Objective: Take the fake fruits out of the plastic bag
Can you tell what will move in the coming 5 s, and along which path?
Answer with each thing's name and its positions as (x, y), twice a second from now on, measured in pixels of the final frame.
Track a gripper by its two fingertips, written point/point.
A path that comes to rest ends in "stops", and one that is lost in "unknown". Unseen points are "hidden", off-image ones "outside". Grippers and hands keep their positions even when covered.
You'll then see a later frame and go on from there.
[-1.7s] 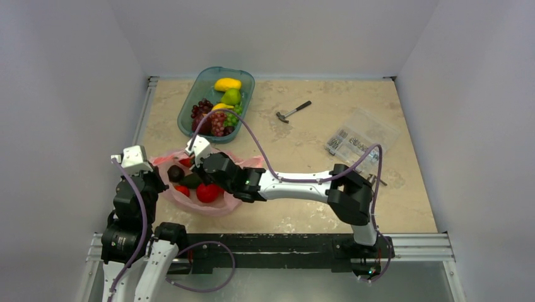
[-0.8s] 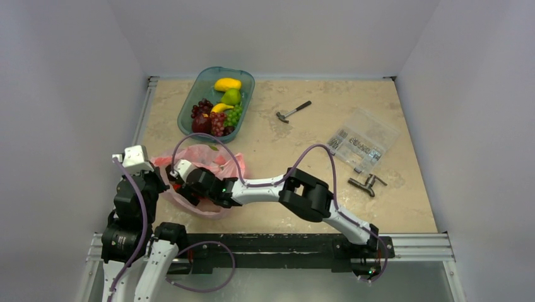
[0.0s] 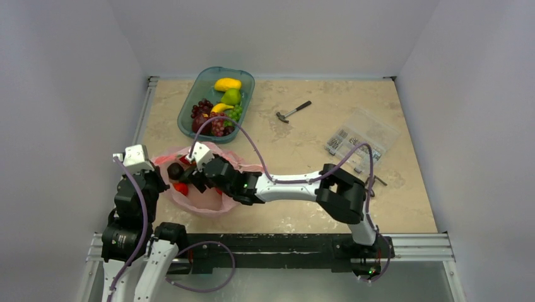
pink plastic bag: (206, 179) (207, 175) (209, 172) (211, 170) (206, 174) (206, 176) (209, 176) (210, 178) (210, 179) (213, 183) (217, 186)
deep red apple: (216, 187) (215, 166) (210, 130) (208, 89) (223, 95) (226, 101) stops
red-orange apple: hidden (225, 175) (226, 175) (227, 174) (222, 180) (221, 182) (221, 181) (221, 181) (222, 180) (223, 183) (222, 186)
robot's left gripper: (156, 166)/(157, 166) (156, 166)/(157, 166) (157, 166)/(158, 166) (150, 168)/(151, 168) (134, 169)/(135, 169) (137, 167)/(138, 167) (149, 168)/(150, 168) (161, 173)/(162, 173) (170, 176)/(171, 175) (172, 176)/(173, 176) (177, 175)/(177, 174)
robot's right gripper: (194, 176)/(208, 161) (190, 175)/(203, 161) (183, 145)/(192, 136) (188, 85)/(200, 82) (215, 99)/(229, 99) (212, 85)/(226, 83) (212, 87)/(232, 85) (201, 120)/(220, 109) (200, 182)/(206, 176) (226, 192)/(232, 186) (232, 204)/(239, 197)

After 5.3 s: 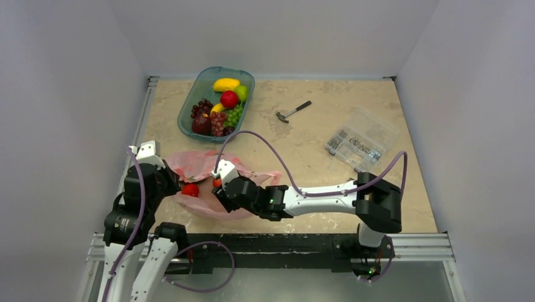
red-orange apple: (221, 184) hidden hidden hidden hidden (208, 159) (202, 125) (207, 99) (210, 90) (211, 95) (212, 98)
robot's right gripper: (220, 198)/(229, 188) (212, 196)/(225, 183) (214, 193)/(229, 177) (218, 188)/(230, 176) (214, 187)/(227, 174) (210, 193)/(222, 178) (197, 137)/(213, 124) (206, 98)/(221, 90) (200, 101)/(214, 95) (203, 101)/(224, 93) (206, 84)/(230, 77)

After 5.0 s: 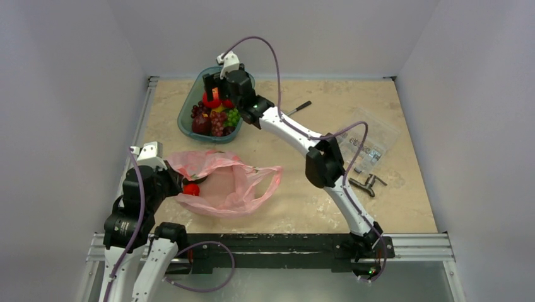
pink plastic bag: (221, 184) (221, 184) (221, 184) (219, 186) (219, 188) (218, 185) (217, 178) (216, 173) (219, 174) (224, 176) (225, 177)
dark green avocado: (196, 177) (196, 177) (196, 177) hidden (196, 179) (196, 179) hidden hidden (200, 170) (208, 176) (213, 179)
robot's right gripper: (205, 87)/(228, 79) (226, 112)/(249, 103) (206, 182)/(209, 178) (207, 210)/(209, 207) (206, 205)/(211, 199) (201, 185)/(215, 174) (189, 180)/(211, 167) (182, 172)/(205, 166) (199, 168)/(212, 164) (207, 177)/(218, 170) (209, 179)/(219, 170)

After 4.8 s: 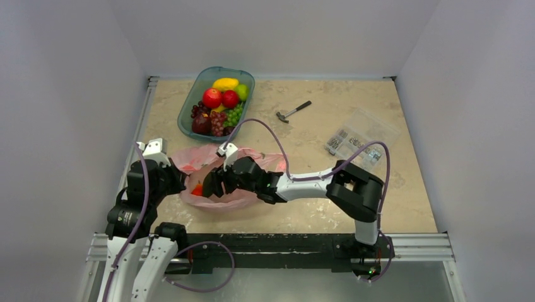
pink plastic bag: (225, 177) (225, 177) (225, 177) (226, 177) (226, 177) (226, 177) (226, 177) (226, 177) (226, 174) (236, 165) (237, 175)
dark green avocado: (210, 184) (217, 172) (225, 137) (223, 102) (228, 80) (225, 84) (213, 93) (208, 96) stops
red pear with yellow tip: (200, 190) (201, 190) (201, 190) (201, 190) (201, 190) (201, 190) (201, 190) (201, 190) hidden (226, 166) hidden
orange-red mango: hidden hidden hidden hidden hidden hidden hidden hidden (201, 158) hidden (241, 163)
robot's left gripper: (184, 174)/(185, 173) (184, 174)/(185, 173) (184, 174)/(185, 173) (183, 173)/(184, 173) (183, 173)/(184, 173) (183, 173)/(184, 173) (183, 173)/(184, 173) (183, 173)/(184, 173) (188, 163)/(189, 163) (203, 136)/(204, 136) (193, 171)/(194, 171)
robot's right gripper: (208, 185)/(218, 176) (214, 174)/(225, 165) (221, 136)/(235, 127) (217, 99)/(232, 93) (225, 80)/(239, 78) (219, 80)/(234, 79) (218, 79)/(241, 76) (218, 92)/(244, 86) (231, 166)/(237, 161) (226, 177)/(231, 173) (215, 195)/(222, 187)

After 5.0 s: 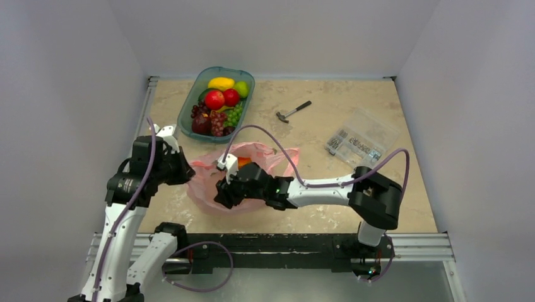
red pear with yellow tip: hidden (246, 182) hidden hidden hidden (232, 184) (232, 183) (232, 173) (232, 142) (226, 111) (223, 91)
dark round plum: hidden (230, 182) (227, 183) (227, 183) (222, 184) (214, 185) (209, 189) stops
robot's left gripper: (194, 172)/(194, 172) (197, 189)/(198, 188) stops
robot's right gripper: (215, 199)/(221, 191) (219, 216)/(223, 210) (220, 195)/(237, 178) (237, 192)/(254, 177) (234, 190)/(248, 177) (235, 185)/(239, 181) (234, 185)/(239, 180) (236, 178)/(241, 172) (235, 150)/(241, 145) (227, 113)/(233, 111) (225, 97)/(231, 96)

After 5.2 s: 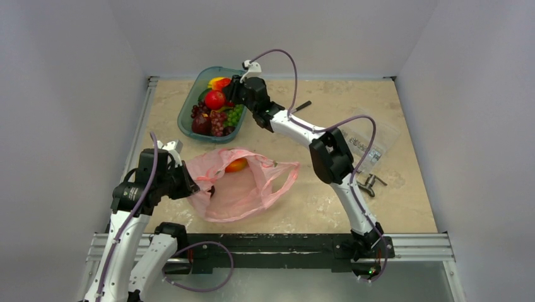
pink plastic bag: (236, 184) (236, 184) (236, 184) (236, 184) (236, 184) (236, 184) (236, 184) (236, 184) (233, 184) (226, 182) (222, 181)
robot's right gripper: (224, 90)/(230, 90) (218, 86)/(224, 86) (221, 85)/(229, 85) (217, 85)/(234, 84) (224, 83)/(239, 81) (234, 118)/(244, 114) (217, 193)/(225, 184) (218, 201)/(229, 190) (203, 196)/(220, 178) (193, 198)/(208, 178) (193, 195)/(209, 176)

